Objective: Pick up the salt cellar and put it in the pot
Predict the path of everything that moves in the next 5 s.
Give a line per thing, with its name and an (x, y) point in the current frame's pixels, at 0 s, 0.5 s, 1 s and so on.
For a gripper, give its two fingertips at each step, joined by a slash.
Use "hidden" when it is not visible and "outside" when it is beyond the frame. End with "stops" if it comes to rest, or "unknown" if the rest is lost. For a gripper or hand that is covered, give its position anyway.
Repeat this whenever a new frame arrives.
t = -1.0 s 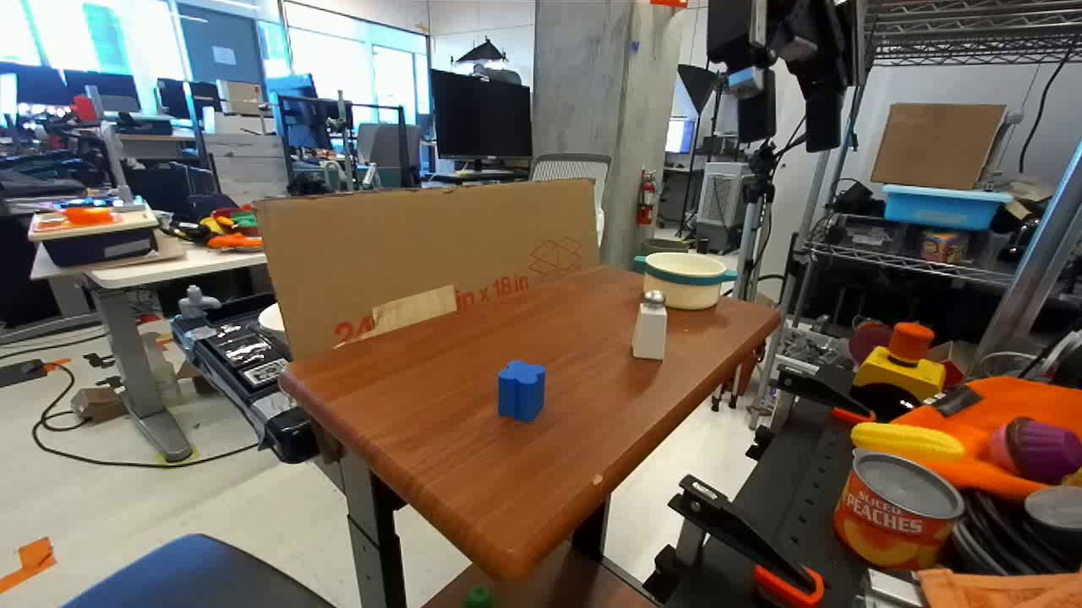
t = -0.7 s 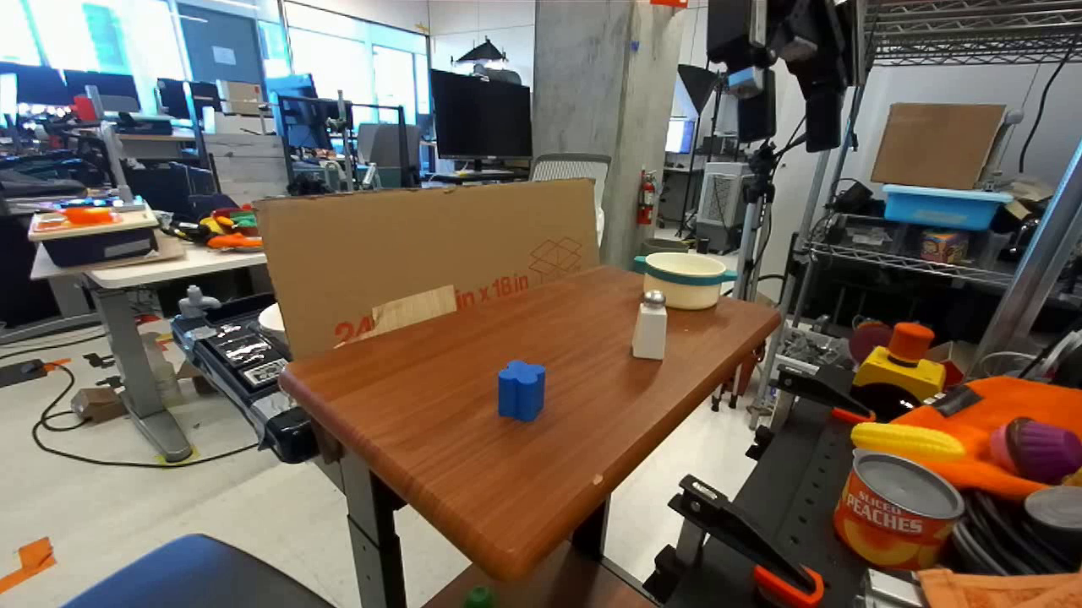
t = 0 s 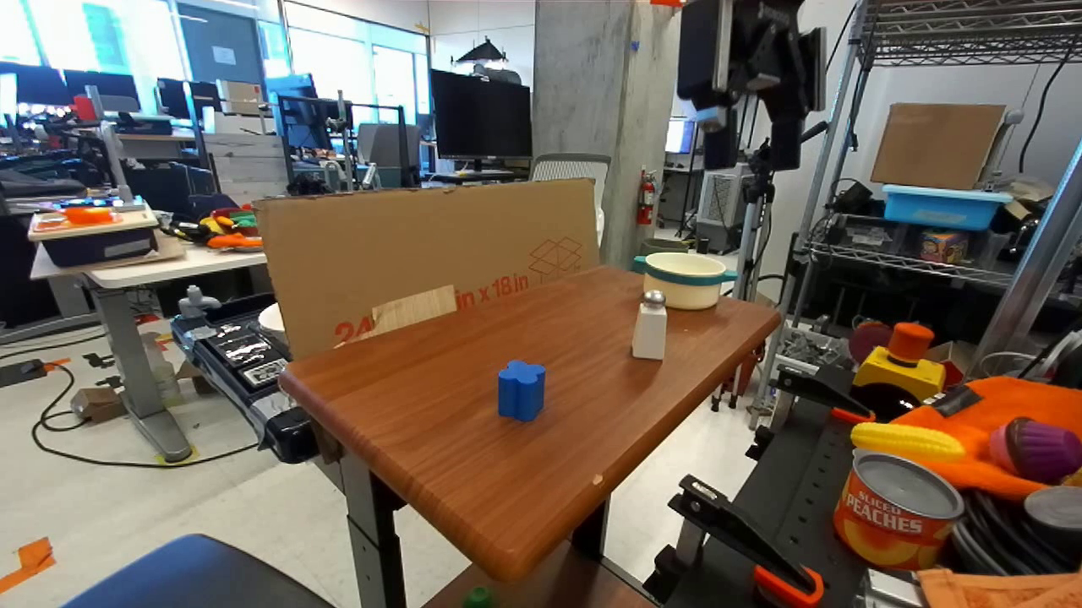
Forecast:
white salt cellar with metal cap: (651, 328) (651, 328) (651, 328) (651, 328) (654, 321) (665, 267) (681, 212) (678, 235) (675, 257) (672, 273) (669, 275)
gripper: (783, 170)/(725, 170) (720, 224)/(694, 255) (672, 256)/(661, 292) (645, 303)/(644, 338) (655, 324)/(652, 338) (664, 265)/(655, 274) (690, 211)/(675, 216) (684, 237)/(667, 243) (681, 268)/(665, 275) (683, 271)/(663, 280) (690, 243)/(652, 261)

